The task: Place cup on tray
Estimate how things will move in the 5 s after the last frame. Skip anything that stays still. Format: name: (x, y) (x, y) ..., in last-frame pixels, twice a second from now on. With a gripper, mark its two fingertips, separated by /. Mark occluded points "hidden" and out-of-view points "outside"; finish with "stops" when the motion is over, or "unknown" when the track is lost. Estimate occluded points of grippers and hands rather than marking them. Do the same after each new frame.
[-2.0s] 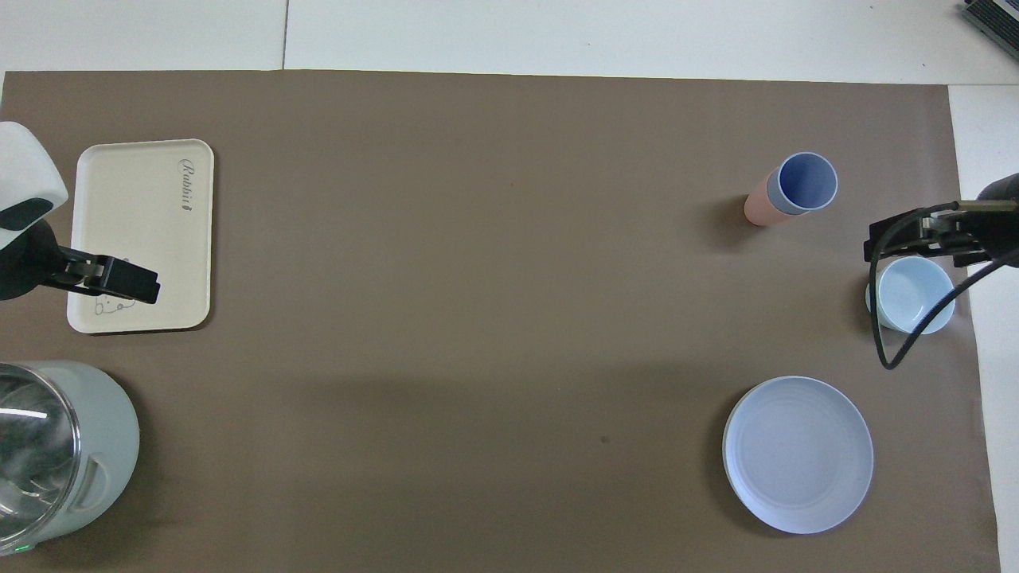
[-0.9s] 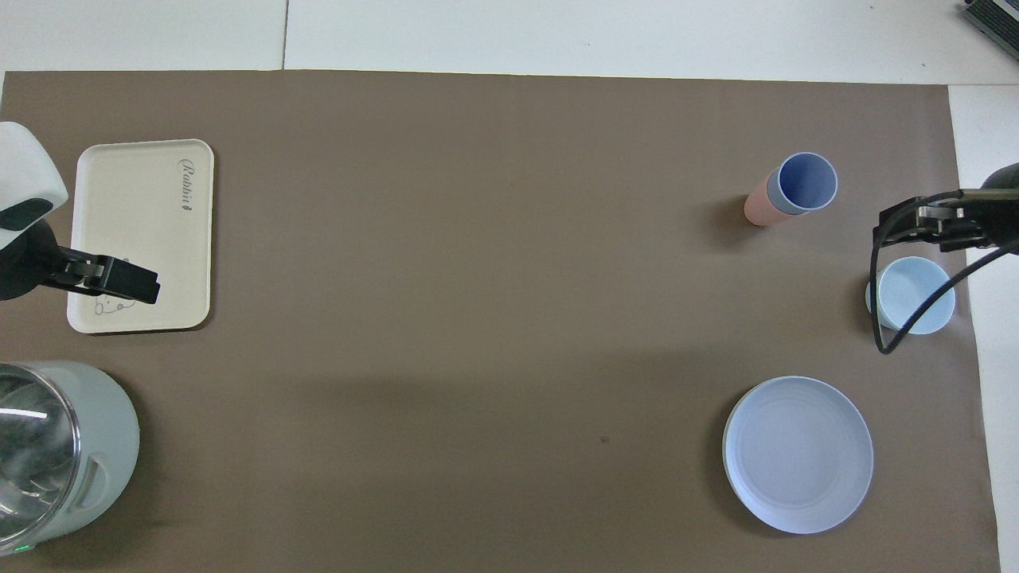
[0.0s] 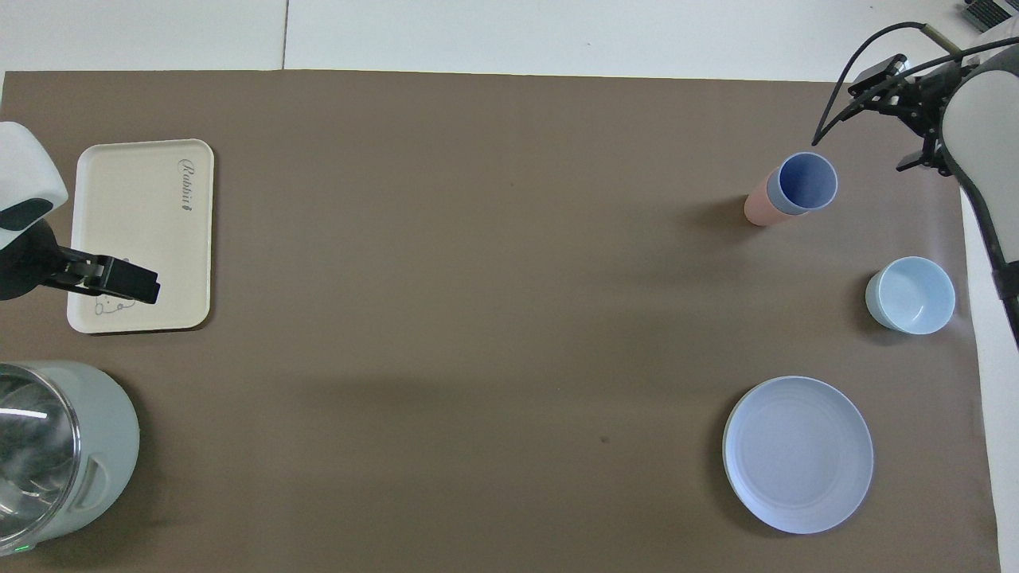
blue cup: (796, 186) (796, 186) (796, 186) (796, 186) (796, 187) (793, 191) (794, 187) (795, 186) (779, 205) (754, 198) (689, 191)
pink cup: (779, 196) (779, 196) (779, 196) (779, 196) (778, 196) (775, 199) (775, 196) (775, 196) (768, 207) (752, 199) (692, 194)
robot's left gripper: (149, 292)/(63, 279) (149, 288)/(62, 282) (149, 288)/(62, 282) (149, 288)/(62, 282) (149, 287)/(62, 281) (150, 287)/(63, 281) (150, 287)/(63, 281) (155, 291)/(69, 284) (153, 291)/(67, 284) (173, 287)/(86, 286) (392, 245)/(319, 278)
robot's right gripper: (900, 160)/(847, 114) (892, 155)/(855, 103) (865, 180)/(839, 127) (827, 203)/(811, 150) (810, 226)/(796, 173) (798, 233)/(785, 180) (793, 229)/(783, 176) (778, 232)/(772, 180) (758, 235)/(752, 187) (735, 229)/(727, 181) (679, 233)/(668, 181)

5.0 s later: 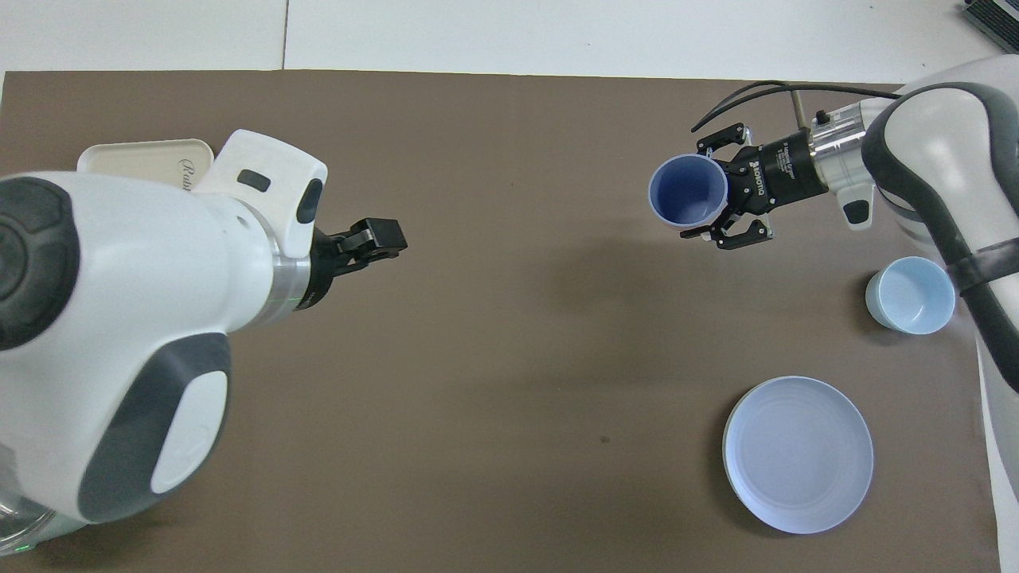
blue cup: (689, 191) (635, 204) (595, 213) (594, 205) (594, 196) (478, 172) (255, 188) (143, 211) (110, 228) (119, 237) (123, 242)
pink cup: (693, 194) (645, 207) (607, 216) (610, 213) (613, 209) (619, 199) (690, 200) (737, 214) (759, 228) (757, 239) (758, 241)
robot's left gripper: (390, 245)/(317, 278) (508, 223)/(451, 270) (572, 198)/(525, 242) (568, 211)/(551, 227) (561, 211)/(558, 215) (437, 183)/(433, 187) (220, 184)/(216, 186) (61, 202)/(58, 203) (69, 225)/(66, 226) (85, 233)/(68, 239) (78, 213)/(12, 227)
robot's right gripper: (679, 233)/(669, 181) (639, 249)/(628, 194) (609, 258)/(600, 204) (613, 256)/(604, 201) (614, 248)/(607, 193) (619, 237)/(614, 182) (680, 235)/(677, 183) (732, 250)/(730, 200) (743, 256)/(743, 209) (738, 267)/(740, 222) (739, 269)/(741, 224)

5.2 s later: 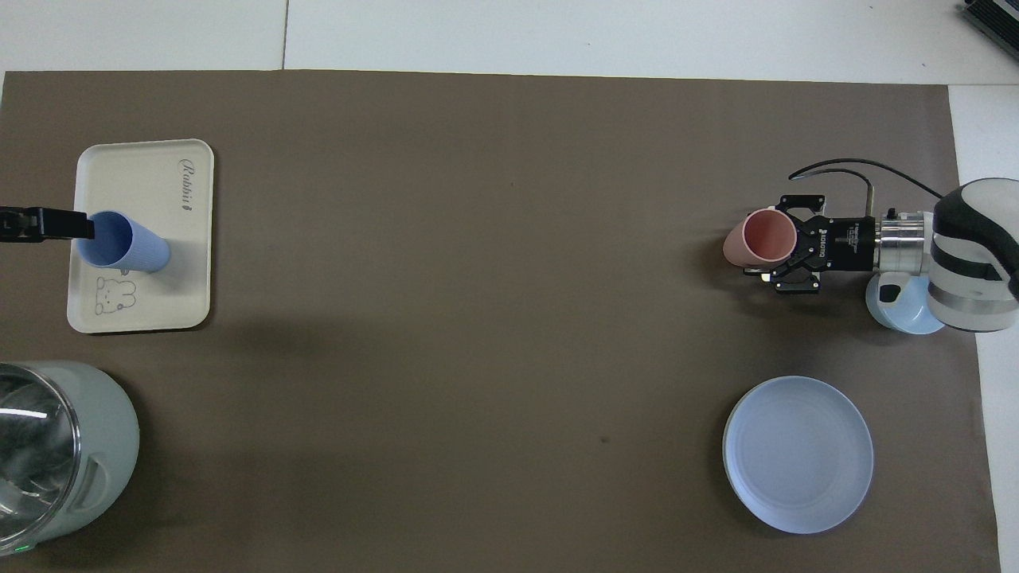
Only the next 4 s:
robot's left gripper: (82, 227)/(4, 230) (173, 302)/(94, 289) (199, 296)/(118, 282) (146, 265)/(53, 252) (151, 259)/(61, 247) (139, 256)/(50, 248) (154, 260)/(65, 249) (132, 260)/(43, 253) (128, 260)/(39, 254)
robot's right gripper: (742, 269)/(745, 220) (756, 275)/(758, 222) (815, 282)/(804, 227) (864, 279)/(822, 240) (883, 265)/(818, 249) (904, 246)/(824, 239) (929, 260)/(845, 251) (937, 259)/(852, 250) (946, 268)/(860, 259)

